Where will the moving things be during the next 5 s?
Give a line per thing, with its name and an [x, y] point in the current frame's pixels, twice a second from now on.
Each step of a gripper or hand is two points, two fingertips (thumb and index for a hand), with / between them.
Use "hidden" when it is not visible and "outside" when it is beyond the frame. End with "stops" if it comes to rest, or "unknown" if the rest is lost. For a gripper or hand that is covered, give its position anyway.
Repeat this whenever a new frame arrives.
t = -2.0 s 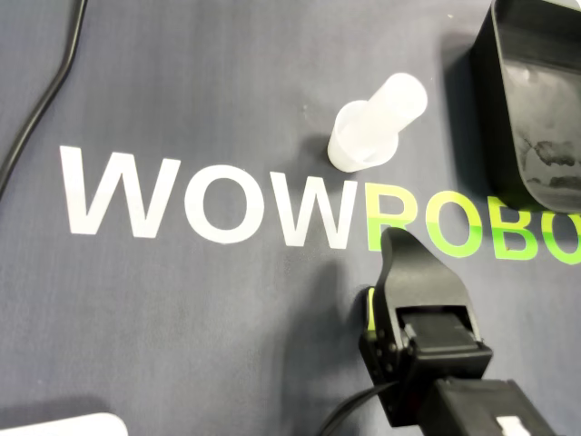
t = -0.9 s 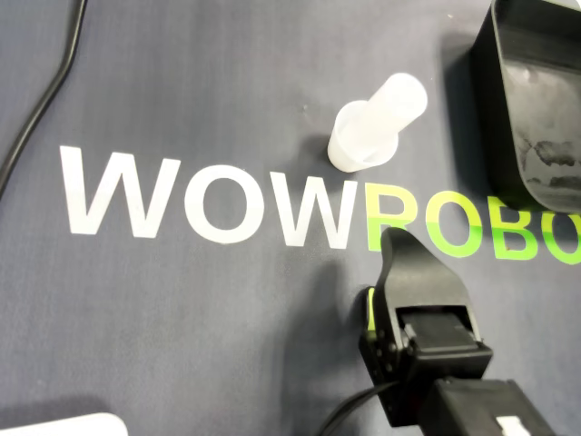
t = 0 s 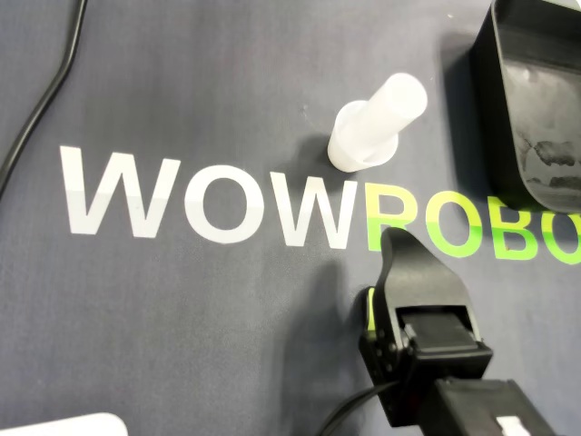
gripper: [368, 261]/[364, 294] [368, 261]/[364, 294] [368, 261]/[364, 294] [367, 259]/[363, 291] [376, 244]/[371, 276] [449, 84]/[457, 123] outside/[499, 10] [382, 108]/[428, 114] [386, 162]/[431, 167] [395, 126]/[440, 133] [374, 99]/[416, 105]

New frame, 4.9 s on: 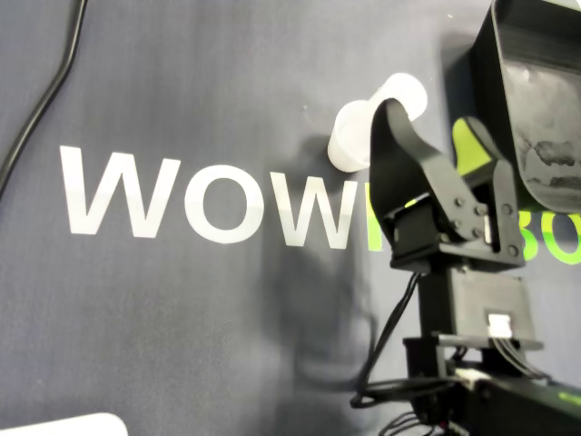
white plastic tube: [380, 119] [380, 119] [376, 116] [371, 113] [399, 101] [460, 81] hidden hidden hidden [556, 18] [461, 35]
translucent plastic cup: [362, 136] [362, 136] [357, 133] [351, 131] stops
gripper: [382, 104]/[425, 111] [345, 96]/[386, 99] [336, 93]/[368, 96] [331, 92]/[348, 93] [343, 96]/[361, 98] [487, 35]/[501, 47] outside outside outside outside outside

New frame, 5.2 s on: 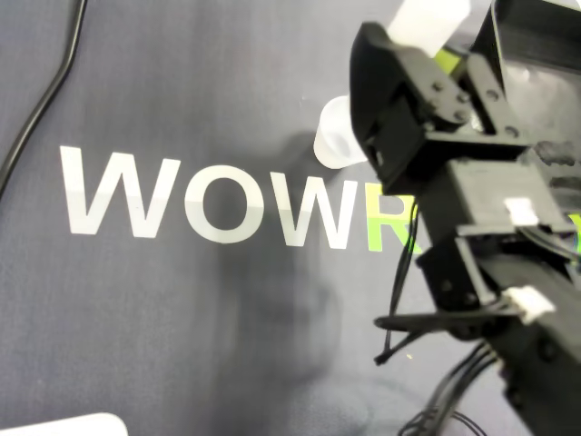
white plastic tube: [414, 44] [388, 69] [367, 96] [368, 127] [373, 147] [376, 161] [379, 174] stops
translucent plastic cup: [349, 132] [349, 132] [349, 136] [353, 159] [358, 177] [359, 181] stops
gripper: [356, 37]/[376, 38] [332, 70]/[350, 70] [327, 96]/[344, 96] [334, 128]/[350, 128] [339, 146]/[356, 146] [345, 156]/[363, 156] [345, 141]/[373, 142] [406, 117]/[441, 124] [423, 164]/[417, 191] [397, 222]/[387, 249] [386, 246]/[378, 278]

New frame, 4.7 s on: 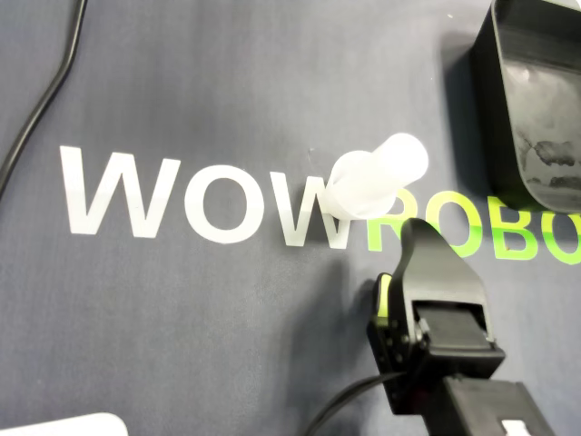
white plastic tube: [379, 174] [379, 174] [379, 174] [378, 173] [377, 165] [375, 158] [386, 148] [390, 145] stops
translucent plastic cup: [360, 185] [360, 185] [360, 185] [359, 184] [358, 178] [357, 172] [364, 160] [369, 159] stops
human hand: outside outside outside [455, 201]/[404, 94] [423, 209]/[358, 105] [391, 216]/[311, 115] [379, 204]/[324, 139] outside outside outside outside
gripper: [387, 241]/[378, 271] [383, 253]/[375, 284] stops

